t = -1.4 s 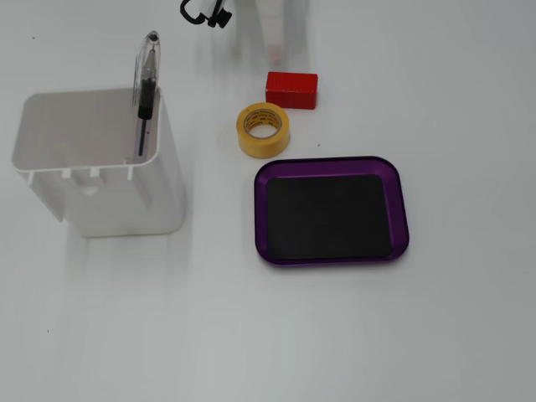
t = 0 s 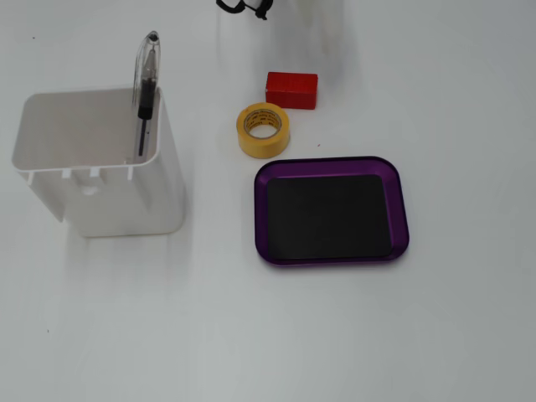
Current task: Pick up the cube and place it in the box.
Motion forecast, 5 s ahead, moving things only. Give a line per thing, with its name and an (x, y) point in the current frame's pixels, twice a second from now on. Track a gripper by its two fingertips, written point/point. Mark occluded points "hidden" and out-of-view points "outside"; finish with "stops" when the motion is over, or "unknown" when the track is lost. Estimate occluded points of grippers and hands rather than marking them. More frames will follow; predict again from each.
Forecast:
red block: (291, 90) (291, 90) (291, 90) (291, 88) (291, 87) (289, 83) (299, 82) (314, 95) (306, 142) (298, 189) (296, 199)
white robot gripper: (309, 25)/(301, 11) (315, 92)/(298, 60) (310, 101)/(294, 69) (308, 103)/(293, 72) (307, 105)/(293, 74) (304, 100)/(294, 74) (315, 97)/(307, 75) (332, 109)/(322, 87) (323, 155)/(314, 133) (314, 200)/(306, 179) (315, 87)/(301, 76)

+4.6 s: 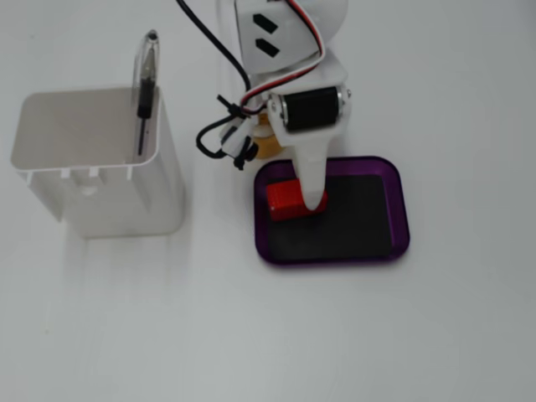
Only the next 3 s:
white robot gripper: (312, 209)/(305, 188) (315, 56)/(301, 48) (305, 44)/(295, 39) (292, 68)/(289, 63) (288, 71)/(287, 66) (287, 69)/(286, 64) (287, 67)/(285, 62)

